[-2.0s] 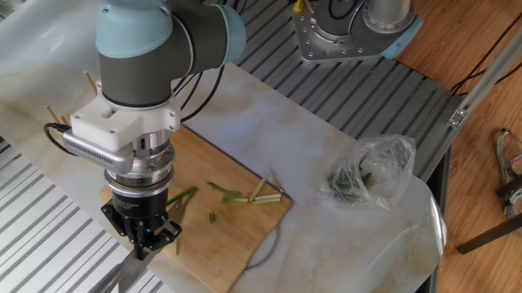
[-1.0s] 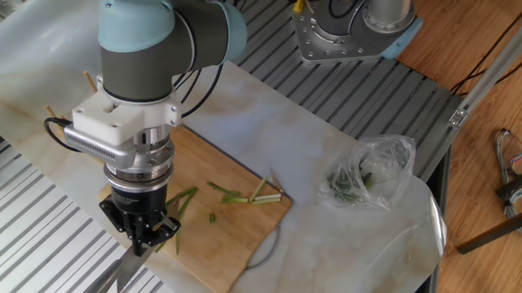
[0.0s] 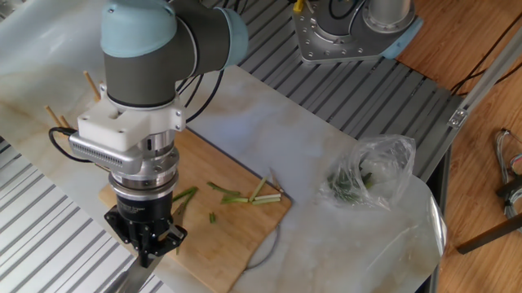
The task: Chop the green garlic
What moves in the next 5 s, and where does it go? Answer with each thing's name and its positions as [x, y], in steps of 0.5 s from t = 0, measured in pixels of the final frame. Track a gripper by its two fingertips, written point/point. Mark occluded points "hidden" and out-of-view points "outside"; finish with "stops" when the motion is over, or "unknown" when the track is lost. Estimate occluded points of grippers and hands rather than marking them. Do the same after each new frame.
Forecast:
steel cleaver: [142, 269] [140, 272] [139, 273] [137, 270] [135, 267] [131, 262] [129, 259] [129, 255] [130, 250] [132, 245] [133, 240]
green garlic stalks: [173, 212] [173, 212] [173, 212] [172, 212] [171, 211] [170, 209] [169, 207] [169, 206] [169, 204] [169, 201] [169, 198]
gripper: [148, 262]/[148, 262] [146, 266]/[146, 266] [146, 266]/[145, 266] [144, 264]/[143, 264] [141, 261]/[140, 261] [137, 257]/[137, 256] [135, 252]/[134, 251] [135, 247]/[134, 247] [136, 243]/[135, 243] [137, 239]/[136, 238] [139, 233]/[138, 233]

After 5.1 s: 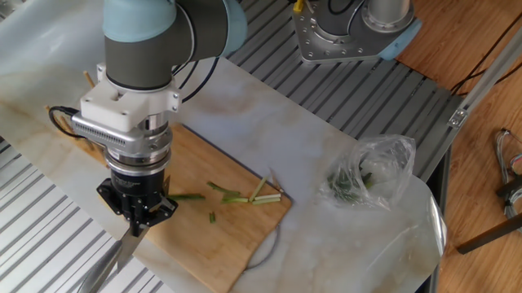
steel cleaver: [134, 239] [135, 237] [137, 233] [139, 230] [140, 228] [140, 227] [140, 228] [148, 219] [157, 205] [161, 193] [160, 193]
green garlic stalks: [170, 197] [170, 194] [171, 190] stops
gripper: [139, 233]/[138, 232] [141, 229]/[140, 229] [143, 226]/[142, 225] [145, 224]/[145, 223] [146, 221]/[146, 221] [147, 219]/[146, 219] [146, 222]/[145, 221] [154, 215]/[153, 215] [170, 192]/[169, 192] [169, 186]/[168, 186] [168, 186]/[167, 186]

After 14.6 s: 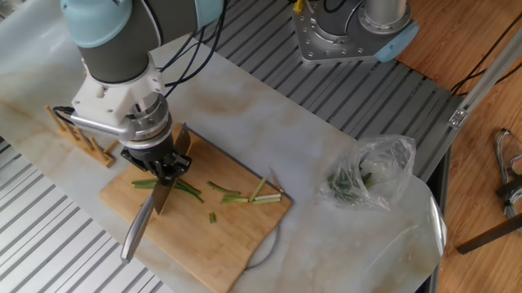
steel cleaver: [162, 188] [162, 186] [162, 185] [157, 178] [147, 168] [139, 163] [138, 161] [138, 159] [139, 159] [142, 161] [144, 162]
gripper: [167, 183]/[167, 183] [168, 182]/[168, 181] [169, 181]/[168, 180] [170, 172]/[169, 171] [157, 159]/[156, 159] [147, 155]/[146, 155] [143, 156]/[142, 155] [147, 154]/[146, 153] [148, 150]/[148, 149] [150, 151]/[150, 150] [155, 154]/[154, 154]

